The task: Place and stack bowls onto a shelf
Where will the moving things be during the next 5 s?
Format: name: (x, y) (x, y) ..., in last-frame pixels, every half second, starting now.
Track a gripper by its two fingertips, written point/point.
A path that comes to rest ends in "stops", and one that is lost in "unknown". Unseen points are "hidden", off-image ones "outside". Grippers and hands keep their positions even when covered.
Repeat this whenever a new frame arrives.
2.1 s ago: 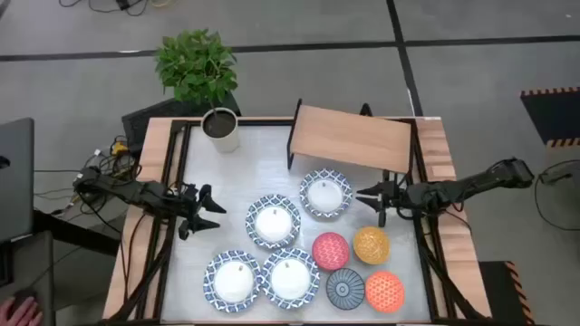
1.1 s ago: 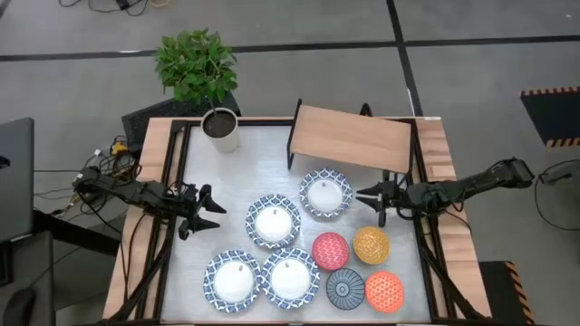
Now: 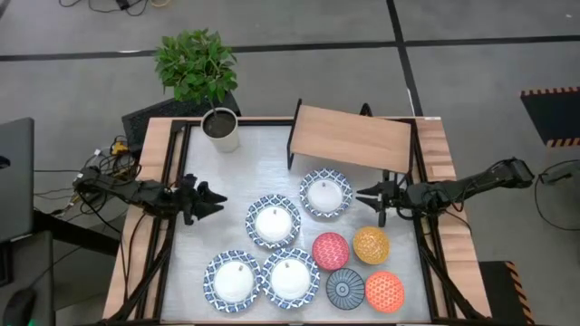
yellow patterned bowl: (372, 245) (372, 245) (372, 245) (372, 245) (372, 245) (372, 245) (372, 245) (372, 245) (372, 245) (369, 236) (355, 205)
robot's left gripper: (227, 200)/(224, 207) (226, 186)/(225, 191) (225, 183)/(224, 185) (226, 186)/(225, 188) stops
robot's right gripper: (356, 198)/(357, 192) (356, 196)/(357, 190) (355, 196)/(356, 192) (356, 207)/(356, 206) (385, 185)/(379, 184) (362, 188)/(360, 181) (387, 226)/(391, 221) (379, 239)/(389, 231) (380, 235)/(386, 231) (381, 233)/(382, 233) (368, 204)/(369, 203)

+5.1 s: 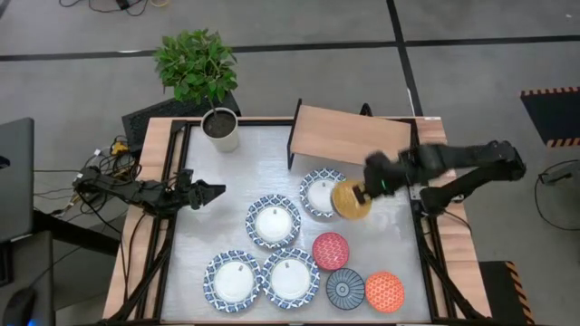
yellow patterned bowl: (352, 199) (329, 142) (316, 126) stops
robot's left gripper: (226, 187)/(225, 190) (226, 189)/(225, 192) (226, 189)/(225, 192) (226, 189)/(225, 192) (226, 189)/(225, 192) (226, 190)/(225, 193) (227, 190)/(225, 193) (227, 191)/(225, 193) (217, 180)/(212, 182) (232, 196)/(231, 204) (243, 207)/(244, 215)
robot's right gripper: (363, 189)/(363, 189) (339, 129)/(340, 129) (327, 119)/(327, 118) (330, 116)/(331, 115) (329, 117)/(331, 115) (325, 115)/(327, 114) (323, 116)/(329, 112) (334, 129)/(342, 123) (371, 205)/(379, 197) (388, 267)/(393, 257) (390, 274)/(394, 265)

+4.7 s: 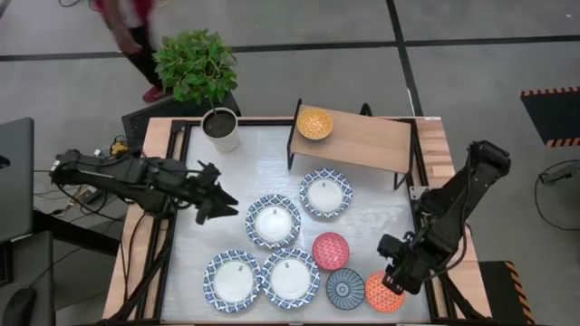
orange patterned bowl: (384, 292) (384, 292) (385, 288) (387, 285) (382, 265) (386, 238) (364, 225) (344, 177) (324, 128) (321, 123) (318, 119)
robot's right gripper: (388, 274)/(393, 264) (387, 277)/(391, 267) (390, 276)/(393, 267) (391, 271)/(391, 270) (390, 255)/(391, 254) (399, 232)/(400, 232) (377, 221)/(378, 220) (352, 180)/(353, 179) (334, 120)/(335, 120) (326, 114)/(326, 113) (332, 114)/(333, 113)

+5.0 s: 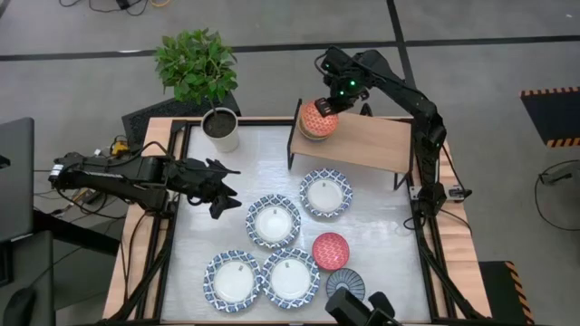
robot's right gripper: (332, 114)/(333, 113) (330, 115)/(334, 113) (326, 112)/(331, 109) (333, 102)/(337, 101) (331, 112)/(331, 112) (333, 112)/(333, 111) (334, 110)/(334, 110) (334, 113)/(334, 113) (311, 117)/(311, 117) (305, 117)/(305, 117) (302, 122)/(303, 121)

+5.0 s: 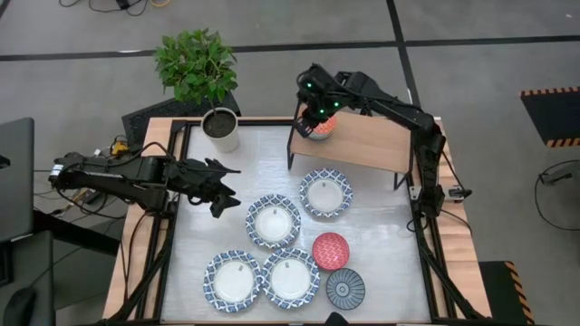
robot's right gripper: (302, 122)/(303, 121) (302, 122)/(302, 121) (302, 122)/(302, 121) (302, 121)/(303, 121) (302, 122)/(302, 121) (302, 123)/(302, 123) (301, 125)/(301, 125) (310, 104)/(310, 104) (326, 96)/(326, 96) (322, 110)/(322, 110) (321, 114)/(321, 113)

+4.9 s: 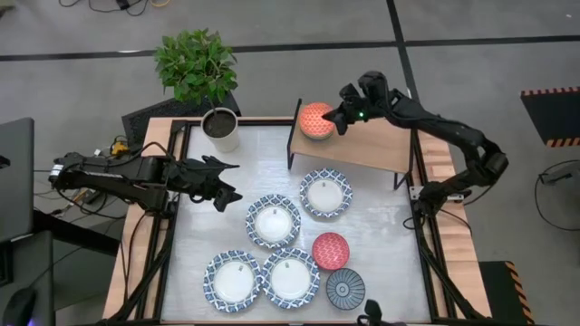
robot's right gripper: (322, 115)/(322, 115) (323, 105)/(323, 105) (324, 106)/(324, 106) (358, 184)/(360, 182) (344, 223)/(353, 215) (340, 243)/(348, 234) (340, 241)/(342, 238) (341, 239)/(341, 239) (343, 253)/(352, 244) (351, 287)/(361, 279) (357, 284)/(358, 283)

